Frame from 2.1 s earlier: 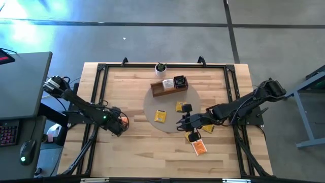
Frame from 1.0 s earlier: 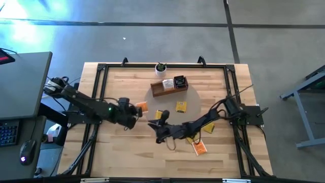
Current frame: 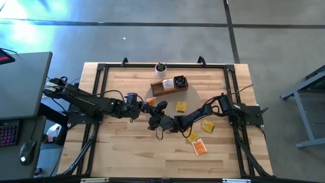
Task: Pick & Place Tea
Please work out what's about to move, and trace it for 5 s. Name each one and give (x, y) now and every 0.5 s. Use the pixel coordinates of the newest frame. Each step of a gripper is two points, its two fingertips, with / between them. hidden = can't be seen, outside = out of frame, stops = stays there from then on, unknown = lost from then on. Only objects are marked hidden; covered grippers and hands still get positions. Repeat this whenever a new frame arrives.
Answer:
orange tea packet: (151, 102) (151, 100) (151, 101) (152, 102) (152, 101) (162, 94) (171, 87) stops
robot's left gripper: (148, 104)/(149, 104) (149, 104)/(149, 104) (149, 104)/(149, 104) (148, 105)/(149, 105) (145, 99)/(148, 100) (139, 101)/(143, 102) stops
robot's right gripper: (148, 107)/(149, 105) (149, 106)/(150, 104) (149, 105)/(149, 105) (149, 105)/(149, 105) (154, 104)/(154, 104) (169, 94)/(170, 94) (177, 85)/(177, 85) (172, 86)/(172, 86) (172, 80)/(172, 80) (173, 80)/(173, 80) (173, 83)/(174, 79)

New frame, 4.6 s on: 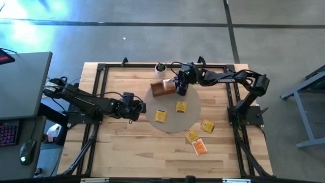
orange tea packet: (199, 147) (199, 147) (199, 147) (199, 147) (197, 147) (194, 144) (187, 138) (182, 139) (177, 141) (177, 143) (180, 144)
robot's left gripper: (140, 101)/(143, 101) (140, 101)/(143, 101) (141, 102)/(144, 103) (148, 105)/(151, 106) (150, 106)/(153, 107) (150, 106)/(153, 107) (150, 106)/(153, 107) (156, 106)/(158, 109) (166, 117)/(166, 121) (171, 127)/(169, 131) (178, 137)/(176, 141)
robot's right gripper: (173, 81)/(174, 80) (174, 81)/(176, 77) (188, 112)/(188, 107) (195, 145)/(194, 139) (194, 142)/(193, 137) (192, 139)/(192, 138) (184, 129)/(184, 129) (179, 117)/(179, 117) (175, 134)/(175, 134) (182, 146)/(182, 146) (182, 141)/(182, 141)

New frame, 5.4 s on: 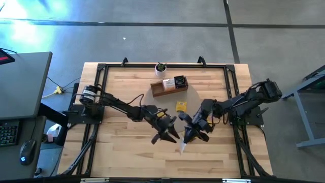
orange tea packet: (183, 145) (183, 146) (183, 145) (183, 145) (183, 145) (181, 145) (180, 144) (179, 144) (179, 139) (180, 133) (179, 127)
robot's left gripper: (179, 139)/(176, 143) (177, 142)/(174, 145) (176, 145)/(173, 148) (178, 146)/(176, 150) (180, 145)/(177, 149) (180, 145)/(177, 149) (181, 147)/(179, 150) (180, 149)/(180, 149) (180, 147)/(180, 147) (180, 136)/(180, 136) (179, 130)/(179, 131)
robot's right gripper: (185, 143)/(185, 143) (185, 143)/(185, 143) (185, 142)/(185, 142) (186, 141)/(186, 141) (186, 141)/(186, 141) (187, 143)/(187, 143) (185, 142)/(185, 142) (183, 140)/(182, 139) (178, 132)/(176, 128) (182, 126)/(182, 124) (182, 127)/(182, 125)

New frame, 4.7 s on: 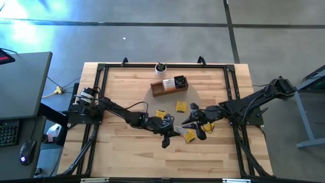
orange tea packet: (180, 131) (179, 126) (179, 125) (179, 125) (178, 119) (176, 92) (172, 85) stops
robot's left gripper: (181, 135)/(181, 135) (179, 129)/(179, 130) (179, 128)/(179, 128) (180, 127)/(180, 128) (175, 118)/(177, 124) (169, 108)/(171, 114) (168, 109)/(170, 115) (169, 110)/(171, 116) (168, 110)/(170, 116) (168, 109)/(170, 116) (162, 107)/(164, 112)
robot's right gripper: (183, 127)/(182, 124) (182, 126)/(181, 124) (182, 125)/(182, 123) (182, 124)/(182, 124) (183, 121)/(183, 121) (179, 91)/(179, 91) (173, 86)/(173, 86) (170, 83)/(170, 83) (174, 81)/(174, 81) (173, 83)/(174, 80) (174, 92)/(174, 87)

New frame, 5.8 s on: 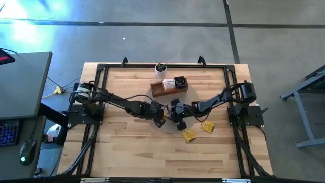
orange tea packet: (169, 85) (169, 86) (176, 88) stops
orange tea packet: (169, 85) (169, 86) (176, 88) (179, 90) stops
yellow tea packet: (162, 116) (161, 117) (166, 119) (169, 120) (169, 119) (170, 118) (172, 116) (183, 109) (189, 108) stops
yellow tea packet: (189, 135) (189, 136) (191, 141) (192, 144) stops
wooden tea box: (169, 87) (169, 88) (176, 90) (179, 92) stops
round grey mat: (172, 107) (172, 109) (175, 111) (178, 113) stops
robot's left gripper: (156, 113)/(160, 116) (150, 112)/(155, 115) (156, 115)/(160, 118) (162, 119)/(165, 122) (160, 120)/(164, 123) (166, 118)/(168, 123) (169, 118)/(171, 124) (150, 113)/(154, 119) (173, 113)/(175, 120) (164, 108)/(167, 116) (132, 103)/(137, 108)
robot's right gripper: (169, 119)/(168, 115) (168, 120)/(167, 116) (168, 121)/(167, 116) (168, 119)/(167, 115) (170, 120)/(170, 118) (171, 116)/(170, 116) (172, 116)/(172, 115) (180, 109)/(180, 109) (184, 110)/(184, 110) (186, 111)/(186, 111) (187, 111)/(187, 111)

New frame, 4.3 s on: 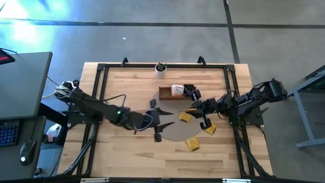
yellow tea packet: (191, 110) (190, 111) (189, 109) (189, 110) (189, 109) (188, 110) (188, 110) (187, 110) (187, 110) (186, 111) (180, 109)
robot's left gripper: (175, 114)/(176, 122) (142, 105)/(146, 111) (140, 103)/(145, 108) (170, 101)/(172, 107) (155, 108)/(155, 116) (177, 110)/(177, 118) (185, 117)/(183, 124) (183, 113)/(183, 119) (184, 107)/(184, 114) (184, 112)/(184, 113) (179, 110)/(179, 111)
robot's right gripper: (186, 111)/(186, 110) (188, 112)/(187, 111) (186, 110)/(186, 110) (186, 111)/(186, 111) (186, 110)/(186, 110) (185, 111)/(185, 110) (184, 111)/(184, 111) (184, 111)/(184, 110) (184, 111)/(184, 110) (183, 111)/(183, 110) (178, 112)/(177, 109)

